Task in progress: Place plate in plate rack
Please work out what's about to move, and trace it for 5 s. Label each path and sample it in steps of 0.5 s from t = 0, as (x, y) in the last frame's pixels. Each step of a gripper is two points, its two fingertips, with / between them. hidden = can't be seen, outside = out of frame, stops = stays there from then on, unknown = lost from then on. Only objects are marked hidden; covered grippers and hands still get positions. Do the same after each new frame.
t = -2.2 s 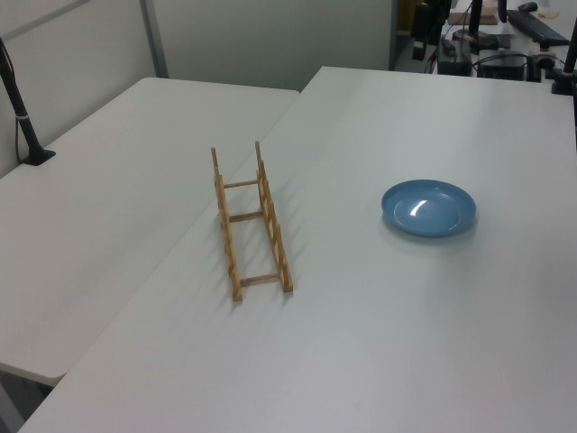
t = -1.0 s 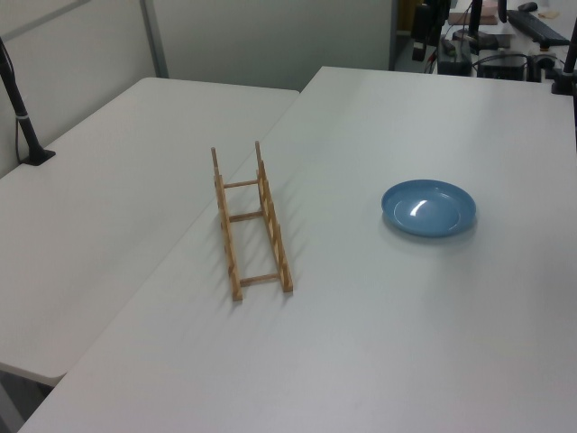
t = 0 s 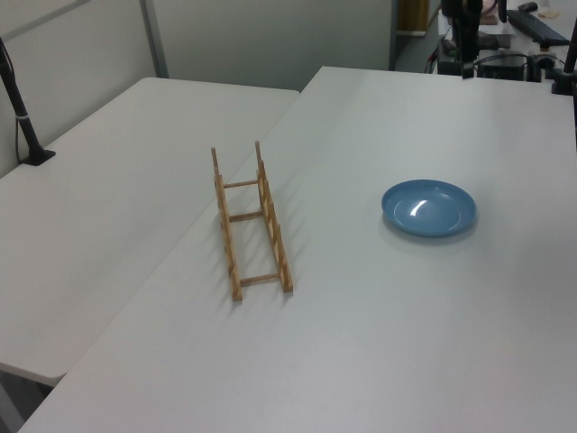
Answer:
blue plate: (428, 208) (428, 208) (428, 208) (428, 208) (426, 207) (419, 202) (400, 174) (360, 117) (311, 96) (271, 114) (247, 140)
gripper: (462, 64)/(467, 81) (450, 124)/(453, 143) (447, 150)/(448, 166) (441, 174)/(437, 188) (436, 183)/(434, 188) (430, 181)/(430, 182) (413, 151)/(413, 152) (378, 81)/(377, 82) (336, 61)/(335, 62) (307, 79)/(306, 80) (288, 110)/(286, 111)

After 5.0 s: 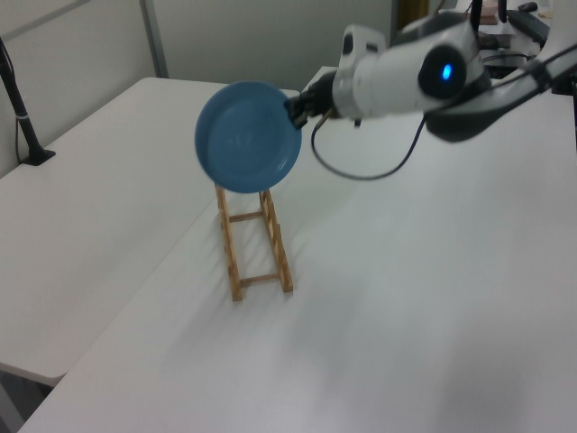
blue plate: (248, 137) (239, 173) (240, 180) (241, 183) (241, 185) (241, 183) (240, 169) (234, 169) (224, 176) (221, 194) (225, 206)
wooden plate rack: (250, 226) (250, 226) (250, 226) (247, 226) (236, 226) (230, 224) stops
gripper: (289, 106)/(287, 108) (283, 143)/(281, 145) (283, 151)/(281, 153) (284, 155)/(282, 157) (284, 169)/(282, 171) (285, 159)/(283, 160) (287, 148)/(285, 149) (283, 149)/(281, 150) (270, 156)/(268, 157) (267, 170)/(262, 173) (282, 155)/(248, 173)

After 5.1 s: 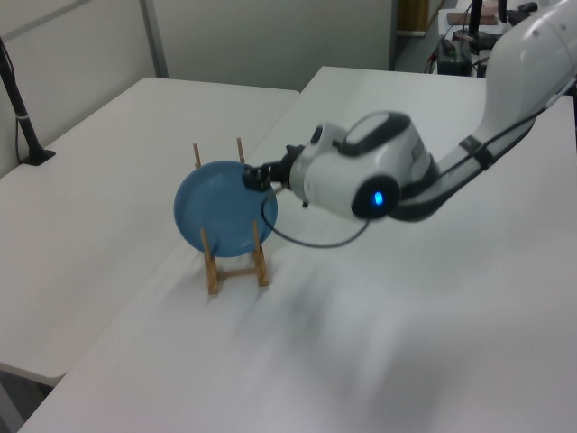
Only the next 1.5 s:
gripper: (287, 151)/(249, 169) (332, 97)/(289, 105) (412, 51)/(371, 63) (458, 20)/(431, 33)

